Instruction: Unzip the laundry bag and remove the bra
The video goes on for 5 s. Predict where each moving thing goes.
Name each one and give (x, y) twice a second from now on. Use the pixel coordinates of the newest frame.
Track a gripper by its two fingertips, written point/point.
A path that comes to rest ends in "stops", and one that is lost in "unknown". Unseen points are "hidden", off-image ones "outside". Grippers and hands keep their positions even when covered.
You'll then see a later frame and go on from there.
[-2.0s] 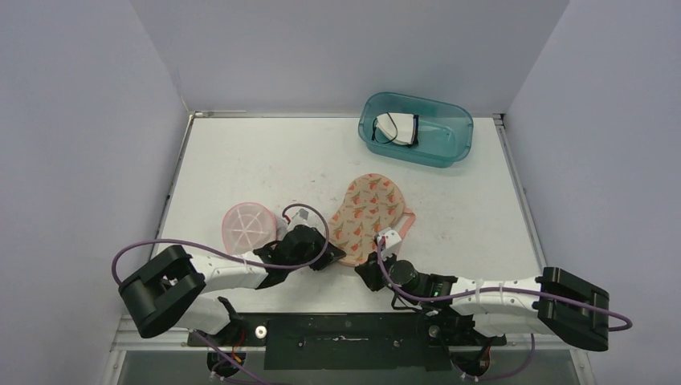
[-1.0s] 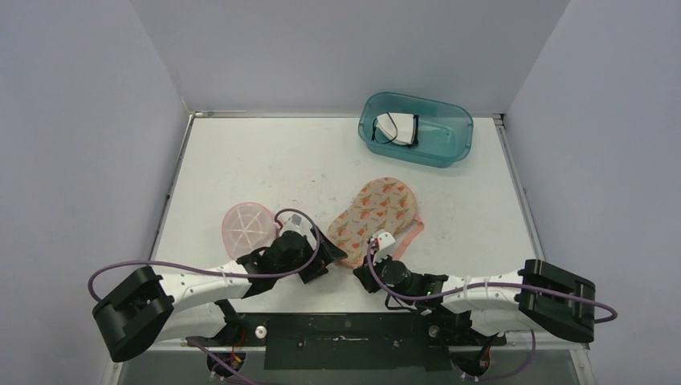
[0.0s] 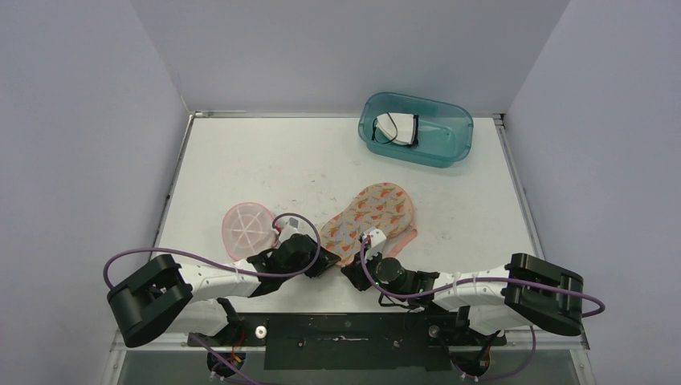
carrot-print laundry bag: (368, 223) (369, 224) (374, 226) (395, 231) (389, 234) (382, 236) (381, 236) (379, 235) (378, 236) stops
robot's left gripper: (337, 259)/(339, 257) (338, 257)/(339, 256) (341, 258)/(342, 258) (348, 244)/(351, 242) (331, 267)/(349, 255) (335, 261)/(341, 255) (339, 255)/(340, 254) (337, 253)/(338, 252) (334, 250)/(335, 249) (326, 251)/(343, 239) (330, 265)/(345, 254)
robot's right gripper: (342, 269)/(344, 268) (351, 268)/(353, 266) (364, 270)/(366, 268) (364, 270)/(366, 269) (351, 269)/(353, 267) (345, 267)/(347, 266) (349, 266)/(351, 265) (359, 266)/(361, 265) (363, 268)/(365, 267) (359, 269)/(362, 268) (352, 271)/(354, 270)

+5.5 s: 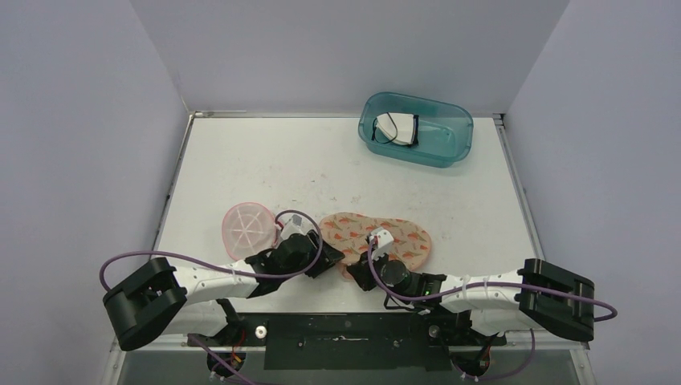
carrot-print laundry bag: (376, 244) (373, 242) (370, 240) (369, 239) (368, 241) (364, 242) (363, 242) (361, 242) (354, 238) (349, 233) (347, 231)
robot's left gripper: (334, 261)/(342, 254) (336, 253)/(337, 252) (333, 251)/(333, 250) (324, 247)/(332, 240) (329, 268)/(345, 253) (339, 266)/(354, 252) (343, 255)/(345, 253) (342, 252)/(343, 251) (336, 249)/(337, 248) (331, 249)/(338, 242) (332, 272)/(349, 257)
robot's right gripper: (348, 268)/(350, 266) (351, 267)/(353, 266) (360, 266)/(362, 265) (363, 266)/(365, 265) (360, 269)/(362, 267) (352, 271)/(354, 269) (352, 269)/(354, 268) (358, 268)/(360, 266) (366, 267)/(368, 266) (368, 266)/(370, 265) (360, 272)/(362, 271)

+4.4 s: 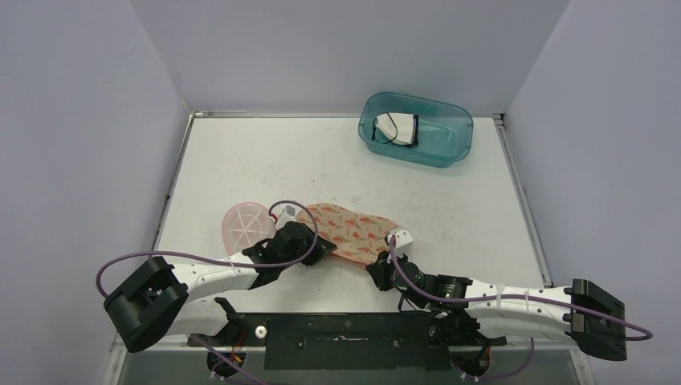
carrot-print laundry bag: (349, 233) (347, 232) (345, 231) (343, 231) (340, 232) (340, 230) (347, 227) (342, 223) (337, 223) (336, 223) (343, 222)
robot's left gripper: (333, 247)/(335, 245) (330, 265)/(347, 250) (336, 270)/(352, 255) (340, 258)/(344, 253) (341, 254)/(342, 253) (338, 252)/(339, 251) (337, 251)/(352, 242) (328, 268)/(346, 256) (330, 264)/(339, 257) (334, 257)/(335, 256) (334, 254)/(335, 253)
robot's right gripper: (368, 266)/(370, 265) (363, 270)/(365, 269) (345, 271)/(347, 269) (346, 270)/(348, 268) (354, 267)/(356, 266) (366, 266)/(368, 265) (367, 268)/(369, 267) (350, 273)/(352, 271) (340, 271)/(342, 270) (342, 269)/(344, 268) (361, 267)/(363, 266)

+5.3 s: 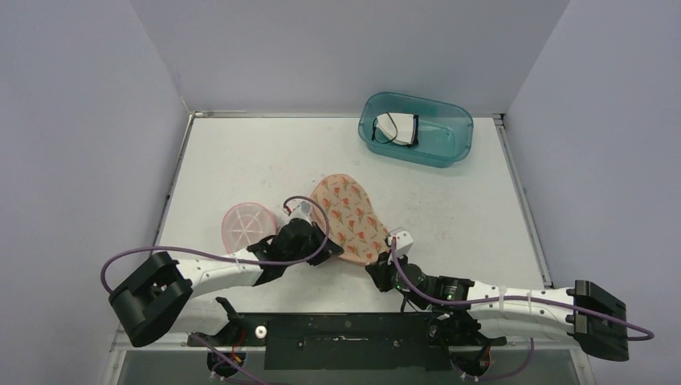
carrot-print laundry bag: (349, 220) (363, 218) (366, 219) (363, 220) (363, 221) (367, 222) (372, 222) (371, 222) (367, 223) stops
robot's left gripper: (341, 249)/(342, 249) (340, 246)/(358, 237) (338, 266)/(354, 254) (342, 259)/(347, 255) (344, 255)/(345, 254) (341, 253)/(342, 252) (342, 249)/(348, 246) (334, 263)/(352, 253) (335, 267)/(347, 258) (338, 259)/(339, 257) (337, 253)/(338, 252)
robot's right gripper: (366, 267)/(369, 266) (367, 270)/(369, 269) (350, 269)/(352, 268) (346, 269)/(348, 268) (348, 268)/(350, 267) (363, 270)/(365, 269) (367, 273)/(369, 272) (362, 273)/(364, 272) (345, 271)/(347, 270) (345, 271)/(346, 270) (356, 270)/(358, 269)

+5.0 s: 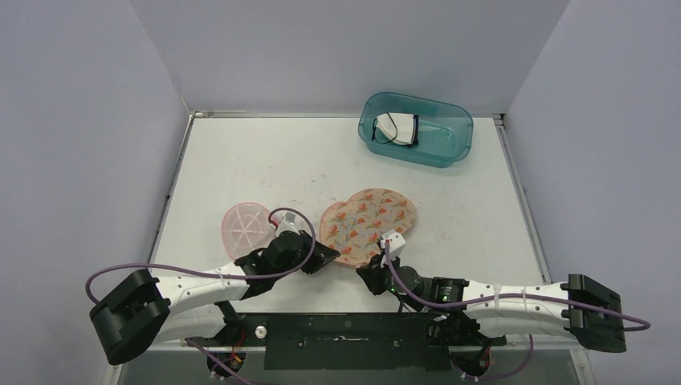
carrot-print laundry bag: (367, 227) (369, 228) (370, 229) (371, 230) (371, 230) (371, 230) (360, 229) (348, 221) (349, 216) (350, 214) (354, 212)
robot's left gripper: (336, 253)/(337, 252) (331, 256)/(337, 250) (329, 261)/(338, 252) (335, 255)/(336, 254) (335, 255)/(336, 254) (334, 254)/(335, 253) (329, 254)/(330, 252) (323, 254)/(328, 247) (315, 253)/(339, 243) (294, 257)/(321, 249) (288, 258)/(313, 248)
robot's right gripper: (358, 270)/(360, 269) (361, 269)/(363, 268) (361, 270)/(364, 269) (367, 270)/(369, 269) (372, 270)/(374, 269) (368, 274)/(378, 270) (359, 261)/(384, 258) (364, 243)/(386, 252) (369, 245)/(392, 249) (359, 243)/(375, 245) (389, 227)/(409, 233)

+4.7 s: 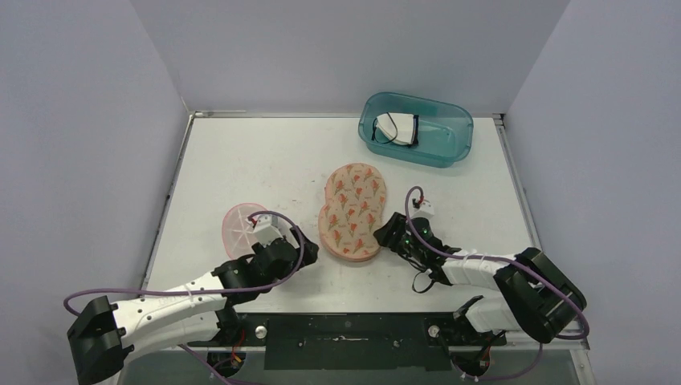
carrot-print laundry bag: (352, 212) (356, 212) (361, 210) (362, 210) (359, 214) (357, 219) (361, 219) (373, 220) (383, 224) stops
robot's left gripper: (290, 255)/(316, 246) (290, 255)/(314, 245) (288, 260)/(309, 247) (286, 266)/(307, 252) (290, 265)/(310, 251) (304, 249)/(326, 237) (308, 230)/(330, 219) (306, 230)/(327, 220) (299, 228)/(320, 217) (304, 230)/(325, 220) (327, 234)/(342, 224)
robot's right gripper: (376, 233)/(389, 237) (359, 219)/(384, 214) (337, 248)/(358, 231) (339, 243)/(351, 232) (347, 235)/(349, 233) (369, 222)/(371, 221) (396, 228)/(399, 228) (417, 231)/(427, 232) (390, 216)/(419, 216) (366, 253)/(391, 249) (379, 249)/(403, 250)

